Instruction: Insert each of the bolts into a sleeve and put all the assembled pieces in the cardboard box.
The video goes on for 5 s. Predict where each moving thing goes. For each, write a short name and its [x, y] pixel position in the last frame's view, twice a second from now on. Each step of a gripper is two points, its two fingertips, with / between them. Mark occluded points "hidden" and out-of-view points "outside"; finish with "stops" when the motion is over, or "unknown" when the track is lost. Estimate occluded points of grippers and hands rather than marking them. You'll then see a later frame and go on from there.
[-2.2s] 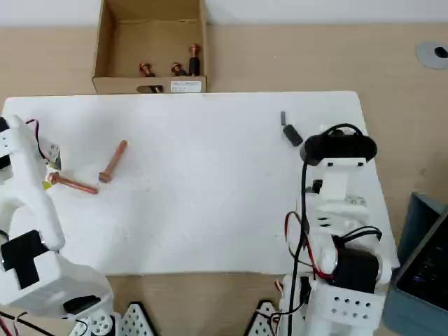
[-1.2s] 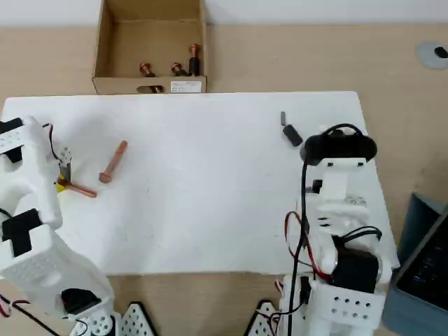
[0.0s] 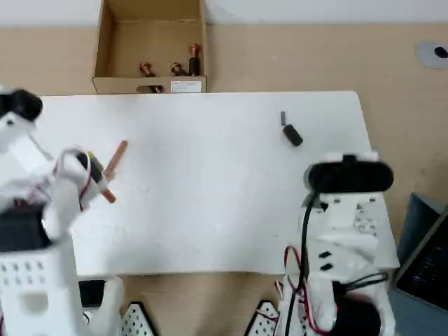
copper bolt: [100, 184] [118, 179] [145, 170] [169, 170] [178, 176] [181, 181] [191, 193] [196, 199] hidden hidden [253, 178]
black sleeve: hidden hidden hidden [209, 198] [204, 199] [202, 199] [199, 199] [197, 199] hidden hidden hidden
left gripper: [84, 161]/[90, 153] [107, 171]/[117, 164] [132, 162]/[145, 156] [154, 163]/[170, 157] [162, 167]/[178, 161] [166, 171]/[182, 167] [176, 181]/[193, 179] [179, 187]/[207, 188] [172, 180]/[204, 184] [143, 175]/[165, 177] [102, 174]/[110, 172]
right gripper: [315, 196]/[332, 192] [276, 196]/[292, 190] [230, 199]/[245, 190] [201, 202]/[216, 191] [194, 201]/[211, 189] [193, 201]/[209, 189] [191, 201]/[206, 187] [190, 202]/[204, 188] [190, 203]/[203, 188] [208, 196]/[223, 183] [239, 185]/[254, 175]

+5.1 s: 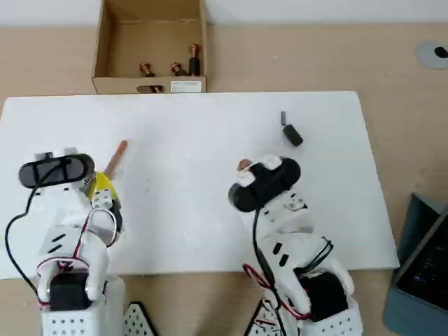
copper bolt: [253, 178] hidden hidden [202, 42] hidden hidden [155, 63] stops
left gripper: [94, 174]/[99, 171] [104, 198]/[111, 195] stops
right gripper: [245, 183]/[260, 173] [251, 160]/[266, 151] [221, 88]/[237, 80] [190, 50]/[204, 43] [169, 59]/[182, 52] [155, 66]/[167, 58] [152, 67]/[173, 53] [158, 61]/[179, 47] [192, 64]/[212, 51] [229, 85]/[249, 73] [279, 116]/[301, 108]

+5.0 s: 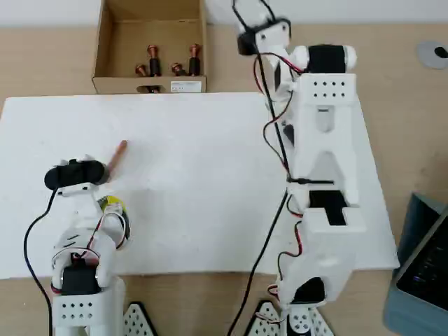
left gripper: [104, 198]/[111, 195] [104, 198]/[111, 195] [104, 198]/[111, 195] [104, 198]/[111, 195] [104, 198]/[111, 195] [104, 198]/[111, 195] [93, 190]/[100, 187] [80, 179]/[87, 177] [66, 169]/[74, 167] [78, 165]/[87, 165] [91, 162]/[101, 165]
right gripper: [279, 116]/[301, 108] [281, 128]/[304, 119] [284, 137]/[305, 127] [288, 140]/[305, 130] [288, 140]/[301, 131] [295, 128]/[308, 120] [299, 136]/[313, 130] [301, 151]/[316, 146] [304, 166]/[319, 161] stops

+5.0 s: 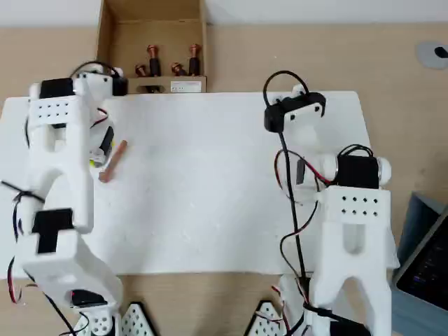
copper bolt: [113, 162] [113, 162] [114, 162] [109, 155] [90, 142] [74, 152] [74, 168] [83, 181] [87, 185] stops
left gripper: [90, 162]/[100, 164] [99, 166]/[113, 171] [103, 167]/[116, 171] [102, 160]/[111, 163] [87, 150]/[96, 148] [76, 160]/[83, 152] [80, 175]/[85, 164] [82, 176]/[86, 160] [82, 182]/[94, 162] [79, 180]/[98, 169] [74, 175]/[101, 177]

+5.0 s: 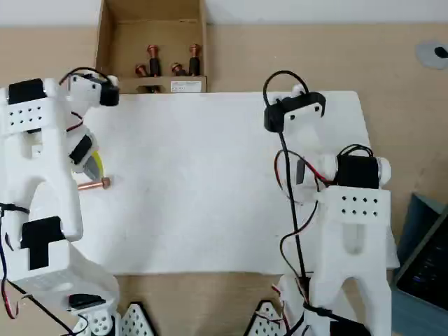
copper bolt: [87, 185] [87, 185] [87, 185] [87, 184] [87, 180] [88, 161] [92, 150] [96, 148] [101, 147] [116, 148] [132, 150]
black sleeve: hidden hidden hidden hidden hidden hidden hidden hidden [282, 170] [246, 181] [202, 194]
left gripper: [74, 175]/[101, 178] [80, 174]/[94, 190] [87, 173]/[93, 194] [91, 175]/[94, 192] [91, 173]/[94, 186] [95, 155]/[100, 164] [97, 143]/[104, 148] [96, 142]/[105, 142] [95, 140]/[106, 136] [107, 143]/[119, 138] [122, 148]/[136, 141]
right gripper: [301, 167]/[316, 162] [299, 170]/[315, 165] [299, 171]/[314, 166] [299, 171]/[314, 166] [300, 169]/[315, 164] [295, 168]/[310, 163] [287, 169]/[303, 163] [280, 169]/[297, 164] [274, 170]/[291, 164] [237, 183]/[254, 174] [192, 198]/[209, 187]

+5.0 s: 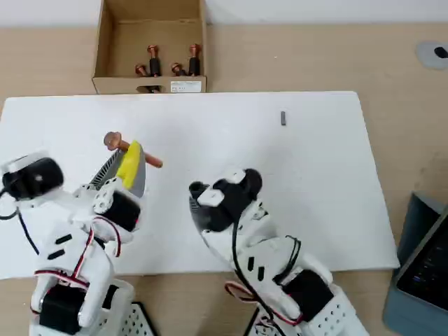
copper bolt: [132, 150] [169, 174] [165, 173] [167, 175] [179, 185] [189, 192] [192, 195] [195, 198] hidden [218, 197] [237, 188]
black sleeve: [202, 194] [197, 198] [196, 198] [195, 199] [195, 199] [195, 199] [195, 198] [195, 198] [198, 199] [217, 195] [236, 188]
left gripper: [122, 148]/[136, 141] [160, 170]/[174, 165] [155, 169]/[169, 164] [158, 171]/[172, 167] [168, 179]/[185, 176] [175, 184]/[192, 182] [178, 186]/[197, 186] [177, 183]/[205, 189] [162, 167]/[184, 170] [120, 164]/[125, 164] [100, 176]/[106, 174]
right gripper: [192, 198]/[209, 187] [186, 200]/[203, 188] [187, 201]/[203, 188] [186, 201]/[202, 188] [187, 202]/[202, 189] [187, 202]/[202, 189] [187, 202]/[202, 189] [187, 202]/[202, 189] [189, 202]/[204, 188] [204, 197]/[221, 184] [223, 192]/[240, 180]

